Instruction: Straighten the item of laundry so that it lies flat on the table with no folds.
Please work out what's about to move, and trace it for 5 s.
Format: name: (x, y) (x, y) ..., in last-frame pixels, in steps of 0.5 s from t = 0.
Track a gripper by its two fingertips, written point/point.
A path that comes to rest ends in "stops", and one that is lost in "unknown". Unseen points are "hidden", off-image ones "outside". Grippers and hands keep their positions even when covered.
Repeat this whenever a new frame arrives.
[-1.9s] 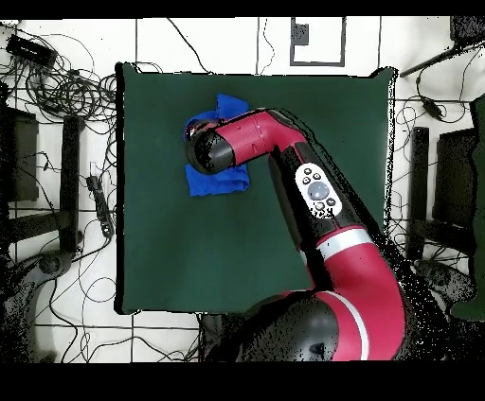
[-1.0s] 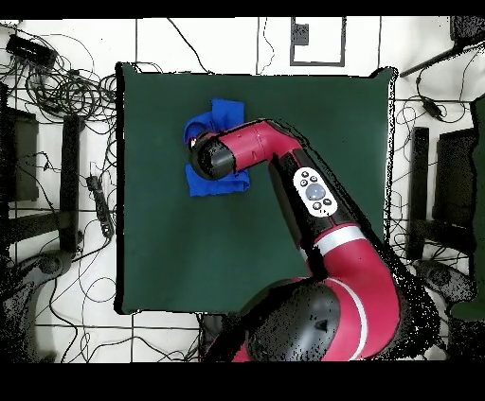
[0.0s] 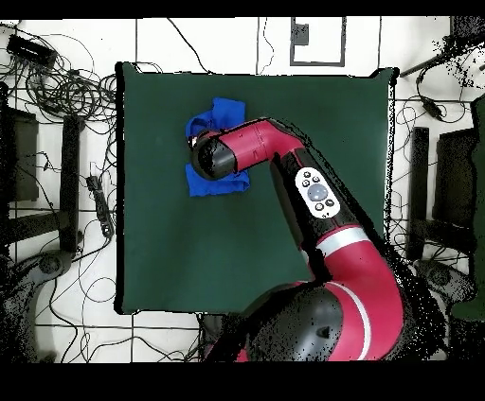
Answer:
blue printed T-shirt: (218, 148) (218, 146) (216, 140) (218, 132) (237, 129) (254, 131) (253, 131) (257, 132) (263, 137) (266, 140) (270, 143)
gripper: (209, 134)/(209, 134) (211, 128)/(211, 128) (218, 120)/(218, 120) (233, 111)/(233, 111) (274, 106)/(274, 106) (285, 113)/(285, 113) (278, 113)/(278, 113) (285, 116)/(285, 116) (301, 127)/(301, 127) (306, 132)/(306, 132) (312, 139)/(312, 139)

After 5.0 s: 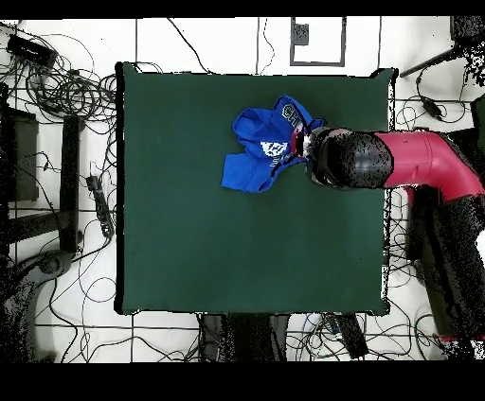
blue printed T-shirt: (270, 143) (270, 146) (264, 148) (265, 148) (273, 149) (303, 156) (307, 157) (301, 153) (275, 139) (229, 134) (219, 133)
gripper: (312, 138)/(312, 138) (307, 142)/(307, 142) (288, 141)/(288, 141) (284, 141)/(284, 141) (316, 143)/(316, 143) (348, 152)/(348, 152) (344, 150)/(344, 150) (333, 145)/(333, 145) (285, 128)/(285, 128) (199, 113)/(199, 113) (177, 107)/(177, 107)

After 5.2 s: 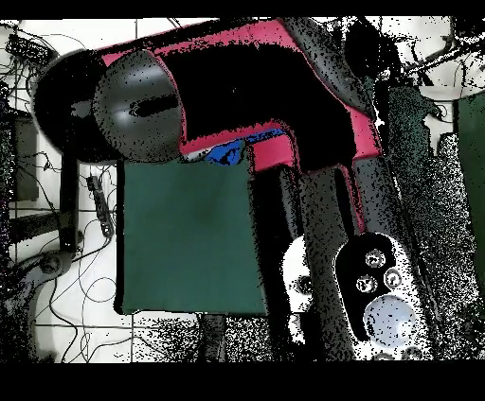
blue printed T-shirt: (214, 133) (206, 135) (164, 139) (136, 139) (142, 130) (167, 122) (188, 118) (203, 115) (219, 116) (236, 121) (246, 123)
gripper: (191, 106)/(191, 106) (197, 108)/(197, 108) (143, 117)/(143, 117) (74, 106)/(74, 106) (94, 94)/(94, 94) (127, 80)/(127, 80) (159, 77)/(159, 77) (182, 89)/(182, 89) (225, 99)/(225, 99) (268, 113)/(268, 113) (281, 120)/(281, 120)

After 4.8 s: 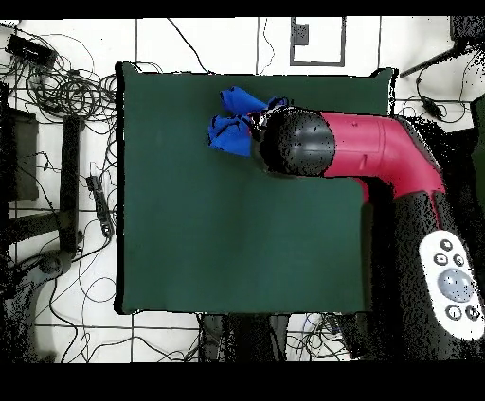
blue printed T-shirt: (246, 123) (246, 123) (254, 123) (264, 128) (266, 131) (268, 134) (269, 135) (276, 140) (286, 150) (291, 155) (292, 156)
gripper: (280, 120)/(280, 120) (278, 117)/(278, 117) (289, 111)/(289, 111) (301, 126)/(301, 126) (307, 140)/(307, 140) (310, 151)/(310, 151) (314, 152)/(314, 152) (329, 156)/(329, 156) (349, 165)/(349, 165) (355, 162)/(355, 162) (354, 161)/(354, 161)

